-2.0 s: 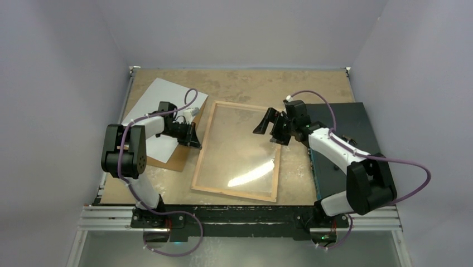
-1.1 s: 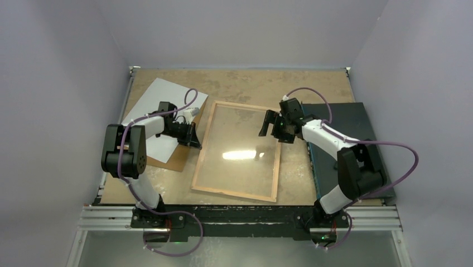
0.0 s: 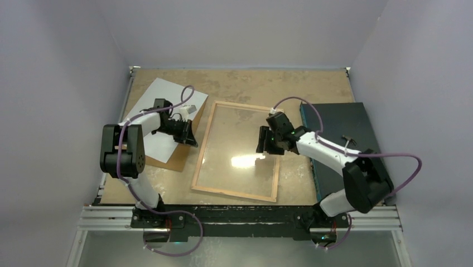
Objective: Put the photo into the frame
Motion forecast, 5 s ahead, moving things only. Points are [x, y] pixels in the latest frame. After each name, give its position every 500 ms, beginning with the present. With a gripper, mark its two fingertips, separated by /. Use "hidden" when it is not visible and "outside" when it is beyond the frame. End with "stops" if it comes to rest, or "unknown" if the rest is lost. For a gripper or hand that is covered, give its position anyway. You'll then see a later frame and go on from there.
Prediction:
robot's left gripper: [197, 145]/[198, 145] [185, 129]/[186, 129] [130, 105]/[136, 106] [126, 103]/[131, 103] [141, 114]/[144, 115] [149, 122]/[153, 123] [129, 113]/[133, 113] [131, 122]/[134, 122] stops
robot's right gripper: [258, 150]/[270, 152] [257, 154]/[270, 157] [197, 94]/[215, 97] [191, 104]/[208, 108] [188, 103]/[204, 110] [188, 101]/[202, 109] [188, 102]/[202, 109] [183, 118]/[199, 124] [182, 130]/[197, 135] [180, 139]/[193, 144] [177, 135]/[187, 140]

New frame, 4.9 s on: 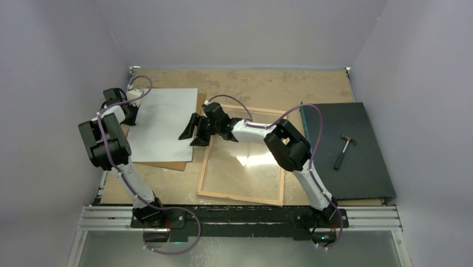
white photo sheet: [164, 124] [164, 124] [165, 124] [165, 124] [165, 125] [165, 125] [165, 125] [166, 126] [166, 126] [187, 125] [217, 133]
robot's left gripper: [133, 122]/[136, 123] [134, 122]/[136, 123] [135, 122]/[137, 123] [135, 122]/[137, 123] [135, 122]/[137, 123] [135, 122]/[137, 123] [136, 123]/[137, 123] [137, 123]/[138, 123] [137, 123]/[138, 124] [139, 122]/[143, 123] [144, 120]/[148, 121]
robot's right gripper: [180, 139]/[190, 144] [179, 132]/[192, 136] [181, 144]/[196, 147] [180, 149]/[194, 154] [177, 146]/[188, 151] [177, 147]/[187, 151] [182, 151]/[191, 155] [182, 152]/[189, 156] [185, 153]/[185, 153] [192, 142]/[192, 142] [242, 157]/[242, 157]

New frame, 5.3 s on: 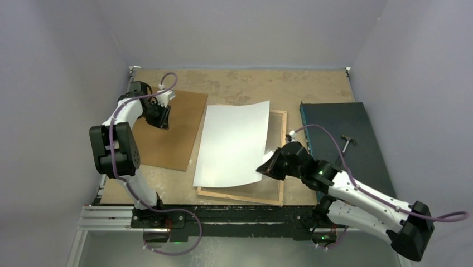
white photo sheet: [232, 145] [242, 150] stops
robot's left gripper: [165, 126]/[168, 128] [167, 128]/[170, 130] [167, 129]/[171, 131] [167, 131]/[171, 132] [168, 131]/[171, 132] [167, 131]/[171, 132] [157, 122]/[161, 124] [119, 109]/[134, 113] [125, 117]/[127, 117] [127, 122]/[128, 122] [130, 123]/[131, 124]
robot's right gripper: [258, 169]/[258, 169] [268, 180]/[268, 180] [271, 179]/[271, 179] [270, 178]/[270, 178] [267, 177]/[270, 179] [262, 171]/[281, 178] [251, 149]/[272, 154] [189, 107]/[210, 111] [173, 122]/[193, 124] [179, 134]/[198, 136] [176, 134]/[195, 138]

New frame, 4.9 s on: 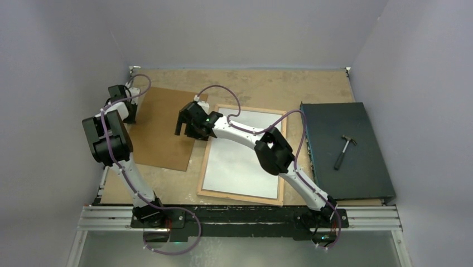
brown backing board: [167, 127] [166, 128] [166, 128] [175, 129] [191, 135] [198, 140] stops
robot's left gripper: [129, 123]/[130, 123] [132, 124]/[133, 125] [136, 125]/[137, 126] [149, 126]/[150, 126] [166, 126]/[167, 127] [164, 135]/[166, 136] [150, 129]/[164, 135] [143, 124]/[158, 129] [150, 133]/[158, 136] [160, 131]/[162, 132] [164, 130]/[164, 130]
robot's right gripper: [177, 134]/[196, 137] [176, 132]/[193, 139] [176, 131]/[193, 139] [183, 131]/[200, 140] [202, 140]/[218, 150] [211, 144]/[228, 153] [221, 127]/[241, 132] [227, 120]/[247, 122] [219, 137]/[235, 138] [217, 137]/[232, 140] [221, 140]/[236, 143]

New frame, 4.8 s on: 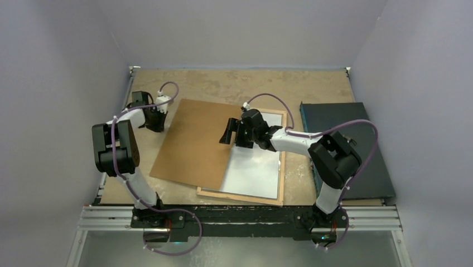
brown backing board: [199, 142] [199, 142] [199, 142] [198, 142] [194, 138] [193, 137] [194, 124] [193, 110] [189, 99] [185, 93] [184, 101]
robot's left gripper: [163, 130]/[164, 130] [165, 129]/[166, 130] [167, 129]/[168, 130] [168, 129]/[169, 129] [168, 129]/[169, 129] [175, 135]/[175, 135] [168, 111]/[176, 119] [167, 119]/[173, 138] [169, 115]/[173, 131] [169, 115]/[171, 121] [171, 120]/[171, 121]
robot's right gripper: [221, 141]/[236, 144] [220, 139]/[235, 143] [217, 141]/[231, 145] [217, 142]/[226, 147] [219, 139]/[220, 140] [210, 132]/[214, 135] [208, 128]/[208, 128] [226, 90]/[227, 90] [221, 87]/[221, 87] [212, 93]/[212, 93] [215, 105]/[220, 114]

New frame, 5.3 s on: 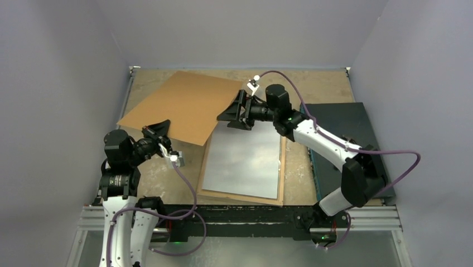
brown backing board: [185, 106] [186, 110] [187, 114] [188, 118] [188, 117] [192, 106] [223, 98] [245, 112] [248, 137] [244, 143] [244, 145]
robot's left gripper: [170, 120]/[170, 121] [171, 126]/[171, 127] [173, 128]/[173, 130] [173, 128]/[173, 129] [173, 125]/[173, 126] [147, 77]/[166, 98] [125, 57]/[154, 70] [148, 90]/[167, 97] [168, 117]/[180, 123] [186, 134]/[192, 140] [195, 135]/[202, 143]
robot's right gripper: [218, 118]/[228, 125] [243, 127]/[255, 108] [225, 144]/[232, 118] [218, 140]/[222, 122] [218, 128]/[218, 128] [219, 122]/[219, 122] [238, 75]/[238, 75] [264, 64]/[264, 64] [271, 113]/[271, 113] [271, 124]/[271, 124] [272, 124]/[272, 124]

